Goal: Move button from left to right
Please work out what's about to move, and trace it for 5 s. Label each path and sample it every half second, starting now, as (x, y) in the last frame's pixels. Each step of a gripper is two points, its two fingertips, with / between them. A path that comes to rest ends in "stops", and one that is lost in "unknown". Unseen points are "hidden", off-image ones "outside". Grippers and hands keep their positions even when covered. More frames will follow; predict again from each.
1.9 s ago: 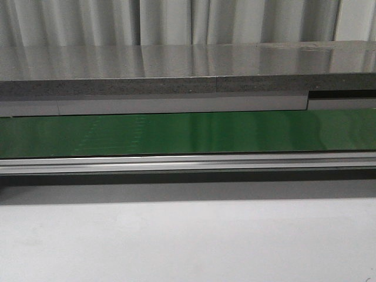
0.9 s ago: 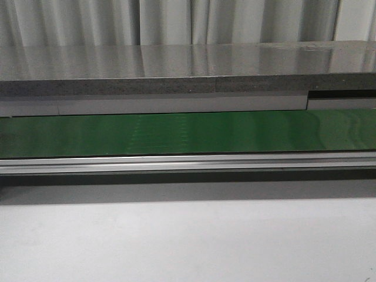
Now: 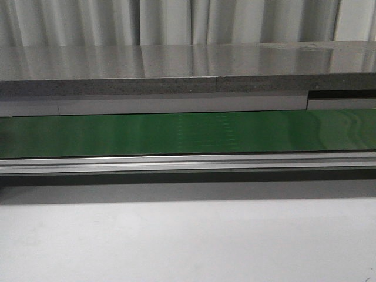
black push button with yellow cap: hidden (0, 122) (20, 124) (40, 126) (62, 127) (88, 126) (114, 126) (141, 125) (170, 125) (198, 124) (225, 123)

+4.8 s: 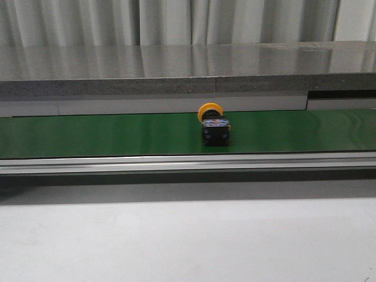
black push button with yellow cap: (214, 123) (242, 123) (271, 122) (301, 121) (320, 113) (348, 87) hidden hidden hidden hidden hidden
robot's right gripper: outside outside (316, 50)/(363, 56) (291, 98)/(330, 100) (308, 128)/(332, 126) (327, 86)/(353, 85) outside outside outside outside outside

